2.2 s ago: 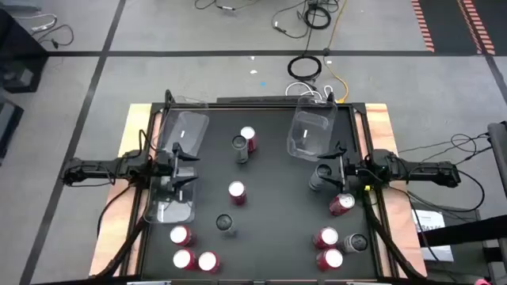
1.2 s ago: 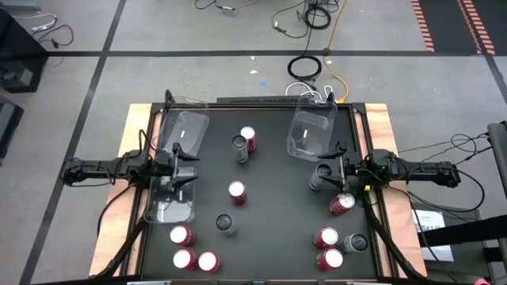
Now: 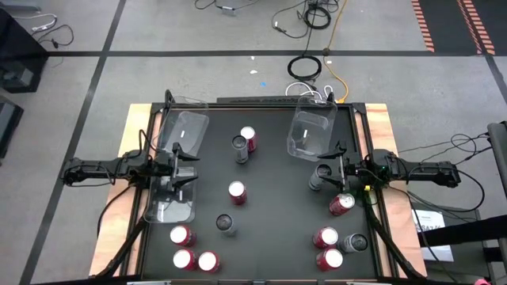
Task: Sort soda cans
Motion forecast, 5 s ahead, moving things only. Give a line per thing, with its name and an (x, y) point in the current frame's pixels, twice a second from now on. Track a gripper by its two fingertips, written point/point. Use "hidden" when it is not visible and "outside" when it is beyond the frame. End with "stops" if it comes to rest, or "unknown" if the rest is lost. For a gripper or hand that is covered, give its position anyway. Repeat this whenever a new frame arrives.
robot's left gripper: (201, 161)/(198, 178) (201, 161)/(198, 178) (201, 160)/(199, 178) (198, 158)/(194, 172) (187, 140)/(182, 153) (190, 126)/(192, 141) (229, 149)/(231, 167) (241, 168)/(243, 185) (240, 181)/(244, 197) (240, 181)/(246, 196) (236, 178)/(243, 192)

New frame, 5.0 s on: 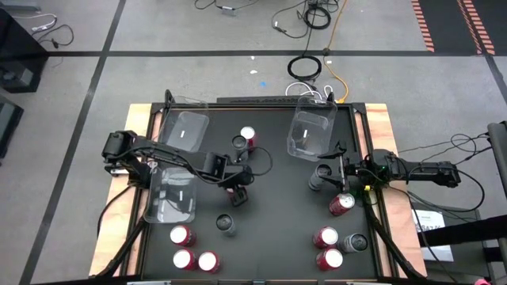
red soda can: (238, 193) (238, 191) (246, 204) (253, 217) hidden hidden hidden hidden hidden hidden hidden
robot's left gripper: (236, 178)/(243, 192) (241, 180)/(248, 193) (248, 187)/(255, 201) (259, 204)/(264, 220) (253, 222)/(254, 241) (257, 235)/(255, 254) (259, 236)/(259, 255) (260, 233)/(263, 251) (259, 235)/(262, 253) (256, 229)/(260, 247) (257, 229)/(261, 247)

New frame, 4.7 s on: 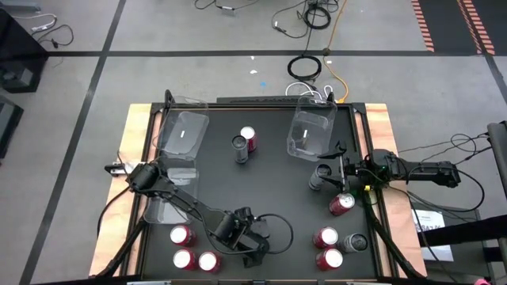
robot's left gripper: (256, 229)/(260, 247) (257, 230)/(261, 248) (258, 227)/(262, 245) (258, 225)/(263, 247) (270, 215)/(276, 238) (277, 200)/(285, 222) (277, 201)/(284, 222) (278, 198)/(284, 221) (276, 194)/(279, 217) (249, 174)/(250, 197) (214, 158)/(215, 179)
robot's right gripper: (319, 176)/(317, 158) (319, 176)/(317, 158) (319, 176)/(317, 158) (319, 176)/(317, 158) (319, 176)/(317, 158) (319, 176)/(317, 158) (318, 175)/(317, 157) (330, 163)/(326, 146) (305, 159)/(306, 142) (270, 153)/(276, 136) (239, 146)/(248, 132)

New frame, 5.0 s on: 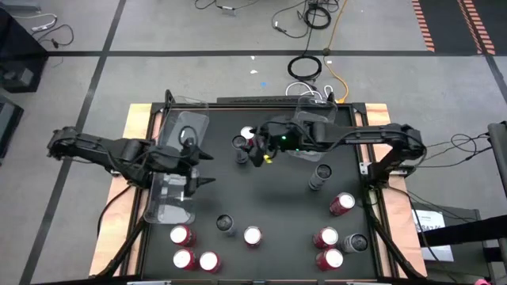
slim silver can: (240, 149) (240, 149) (240, 149) (240, 149) (240, 149) (240, 149) (240, 149) (241, 150) (251, 149) (274, 169) (289, 199)
robot's right gripper: (239, 146)/(248, 132) (238, 152)/(248, 139) (242, 153)/(250, 138) (242, 150)/(248, 135) (240, 152)/(245, 137) (237, 150)/(242, 135) (234, 151)/(239, 136) (233, 147)/(238, 136) (241, 142)/(246, 133) (274, 158)/(281, 148) (282, 200)/(290, 189)

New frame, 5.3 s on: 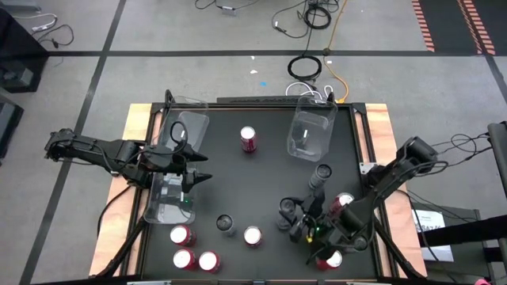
robot's right gripper: (280, 211)/(288, 200) (279, 218)/(286, 207) (280, 225)/(288, 212) (279, 227)/(288, 212) (279, 228)/(288, 212) (279, 230)/(290, 211) (284, 229)/(294, 210) (274, 189)/(287, 171) (246, 140)/(259, 125) (241, 135)/(257, 123) (242, 139)/(258, 129)

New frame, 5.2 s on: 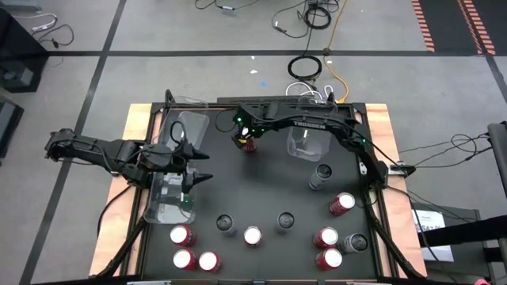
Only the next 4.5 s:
red soda can: (249, 139) (251, 139) (254, 139) (257, 139) (268, 152) (285, 182) (302, 196) (309, 200) (311, 205) (311, 207)
robot's right gripper: (239, 138)/(255, 129) (242, 137)/(257, 128) (246, 136)/(259, 127) (250, 138)/(261, 130) (263, 150)/(277, 141) (287, 191)/(302, 184) (299, 200)/(314, 194) (305, 204)/(319, 197) (305, 209)/(319, 203) (301, 211)/(318, 204)

